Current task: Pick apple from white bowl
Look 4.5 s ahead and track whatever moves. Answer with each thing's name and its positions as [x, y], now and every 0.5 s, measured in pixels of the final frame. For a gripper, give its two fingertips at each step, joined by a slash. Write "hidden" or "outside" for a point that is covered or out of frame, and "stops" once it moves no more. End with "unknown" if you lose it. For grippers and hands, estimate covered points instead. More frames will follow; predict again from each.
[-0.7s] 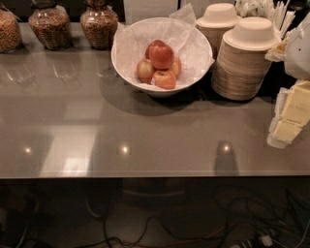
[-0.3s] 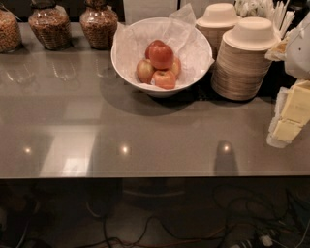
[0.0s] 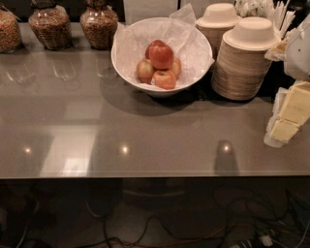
red apple: [161, 57] [161, 57] [161, 57] [161, 57] [161, 57] [161, 57] [161, 57] [161, 56] [164, 56] [171, 54]
robot gripper with yellow fingers: [272, 144]/[266, 57] [239, 139]/[250, 61] [209, 119]/[232, 48] [183, 93]/[212, 31] [164, 73]/[191, 24] [153, 68]/[174, 28] [148, 69]/[165, 35] [149, 69]/[162, 44] [154, 68]/[165, 46] [161, 66]/[172, 44]

